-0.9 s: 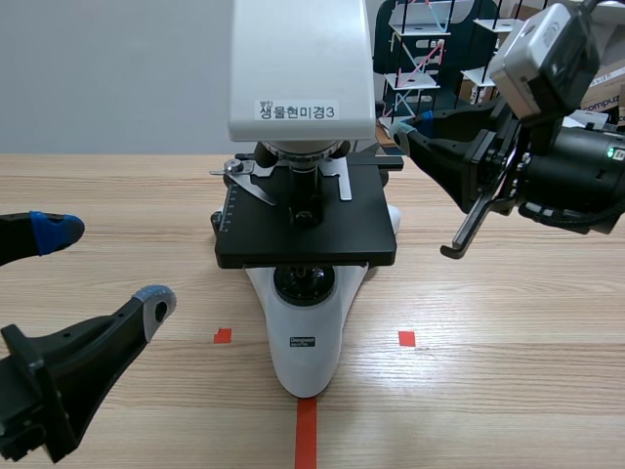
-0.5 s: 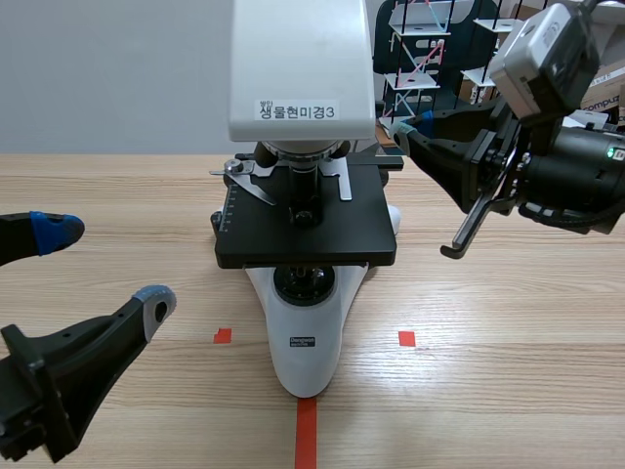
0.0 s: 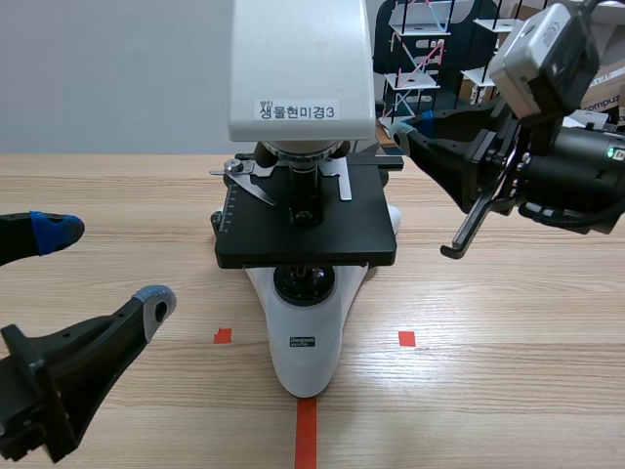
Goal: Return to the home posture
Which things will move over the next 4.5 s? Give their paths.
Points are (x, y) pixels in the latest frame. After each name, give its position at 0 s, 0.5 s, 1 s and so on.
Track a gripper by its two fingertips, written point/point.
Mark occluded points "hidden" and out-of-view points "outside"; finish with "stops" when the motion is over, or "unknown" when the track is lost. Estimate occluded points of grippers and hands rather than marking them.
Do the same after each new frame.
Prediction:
robot's right gripper: (403, 126)/(403, 126) (403, 126)/(403, 126) (403, 134)/(406, 130) (455, 241)/(529, 166) (517, 340)/(588, 245) (516, 344)/(586, 249) stops

